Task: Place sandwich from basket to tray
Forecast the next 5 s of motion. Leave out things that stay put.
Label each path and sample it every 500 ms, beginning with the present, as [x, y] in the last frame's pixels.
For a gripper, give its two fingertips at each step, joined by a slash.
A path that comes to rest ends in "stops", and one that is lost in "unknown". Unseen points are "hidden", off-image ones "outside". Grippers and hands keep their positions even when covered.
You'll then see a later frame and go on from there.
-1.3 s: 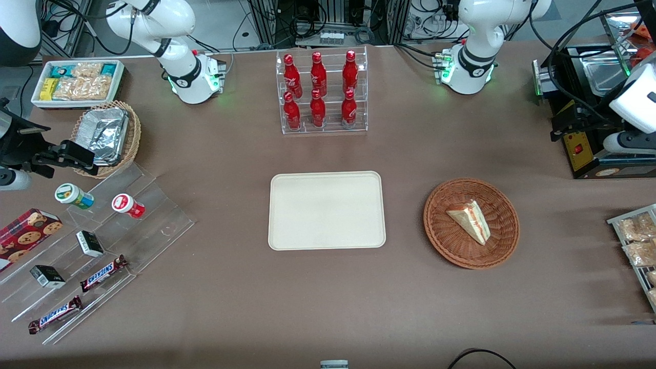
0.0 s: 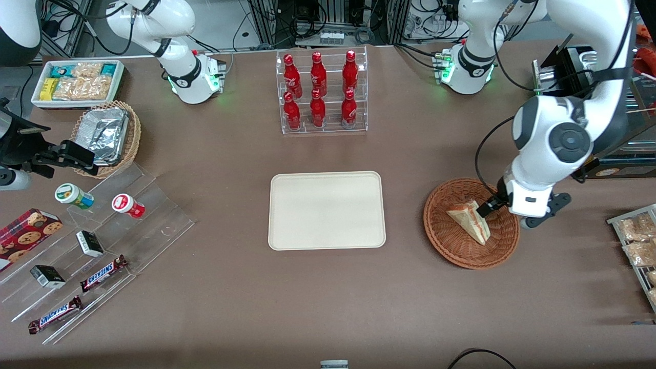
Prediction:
triangular wrapped sandwich: [470, 220] [471, 222] [471, 223] [458, 222] [419, 216] [372, 217] [331, 222] [330, 222] [330, 221] stops
right gripper: [479, 209]/[484, 215] [476, 212]/[483, 218] [474, 214]/[483, 221] [457, 215]/[469, 220] [412, 212]/[428, 211] [363, 212]/[381, 210] [323, 214]/[340, 213] [322, 211]/[340, 210] [361, 196]/[376, 197] [449, 163]/[459, 171] [518, 137]/[523, 152]

